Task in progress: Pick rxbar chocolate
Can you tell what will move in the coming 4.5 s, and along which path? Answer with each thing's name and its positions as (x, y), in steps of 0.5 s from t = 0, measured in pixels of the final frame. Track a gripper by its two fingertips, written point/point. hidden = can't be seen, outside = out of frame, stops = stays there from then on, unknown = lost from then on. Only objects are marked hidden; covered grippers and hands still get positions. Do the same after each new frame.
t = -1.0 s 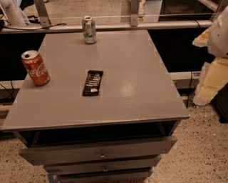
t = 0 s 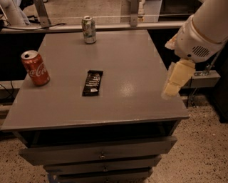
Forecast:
black rxbar chocolate bar: (93, 83) (93, 83) (93, 83) (93, 83) (93, 83) (93, 84) (93, 85) (93, 86) (93, 88) (97, 81)
robot gripper: (165, 96)/(166, 46) (130, 93)/(138, 49) (106, 94)/(117, 53) (88, 97)/(100, 58) (81, 100)/(93, 61) (82, 100)/(91, 65) (82, 98)/(87, 71) (82, 95)/(86, 74) (83, 94)/(85, 77) (87, 88)/(90, 70)

